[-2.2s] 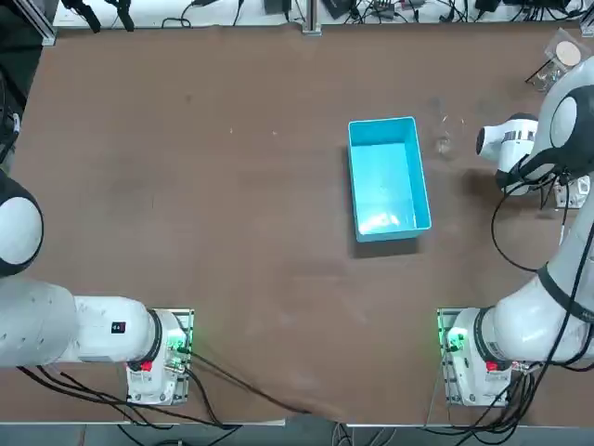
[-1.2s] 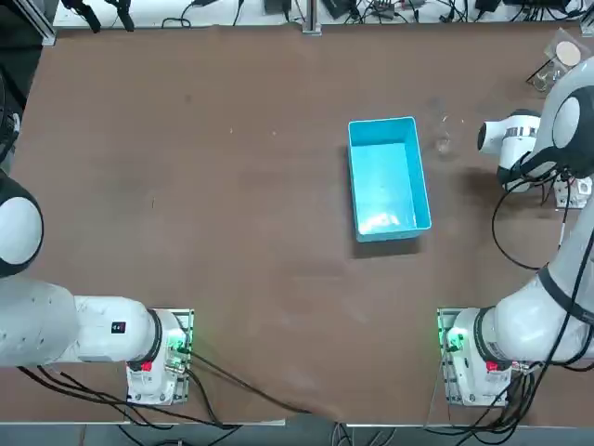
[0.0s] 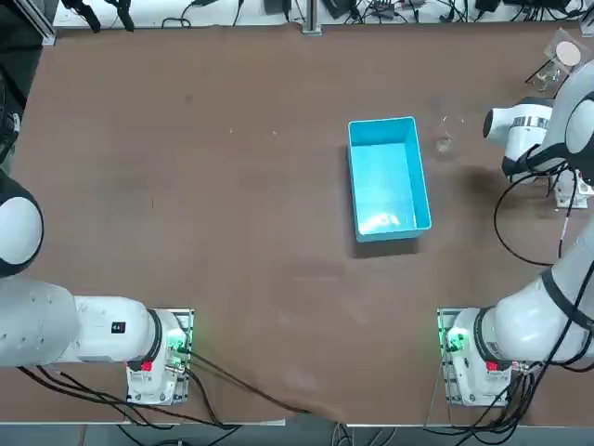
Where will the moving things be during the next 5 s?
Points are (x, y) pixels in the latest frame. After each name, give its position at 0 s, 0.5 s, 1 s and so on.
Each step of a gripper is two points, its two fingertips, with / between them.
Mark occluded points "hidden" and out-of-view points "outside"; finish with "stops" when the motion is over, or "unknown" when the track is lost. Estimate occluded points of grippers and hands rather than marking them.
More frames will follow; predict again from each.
right gripper: (577, 151)/(581, 155) (579, 148)/(582, 153) (582, 143)/(586, 148) (586, 138)/(589, 142) (586, 109)/(589, 113) (576, 104)/(580, 109) (567, 99)/(570, 104) (558, 97)/(562, 102) (554, 104)/(557, 109) (549, 111)/(553, 116) (545, 118)/(549, 122)

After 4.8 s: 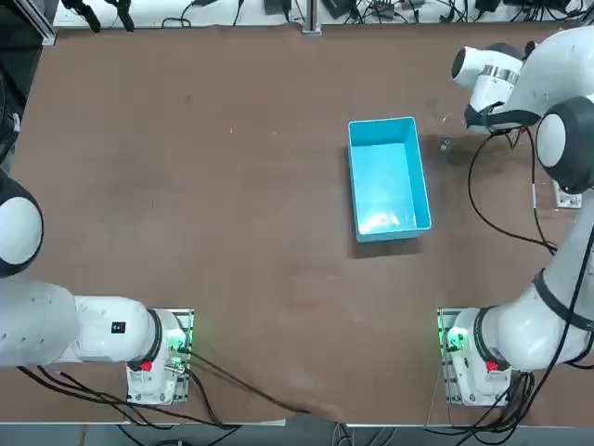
red plastic spoon: (541, 121) (538, 127) (535, 131) hidden (528, 137) stops
right gripper: (547, 114)/(550, 119) (544, 121)/(548, 125) (540, 125)/(544, 130) (538, 128)/(542, 133) (536, 124)/(545, 136) (537, 113)/(548, 127) (562, 65)/(574, 79) outside outside outside outside

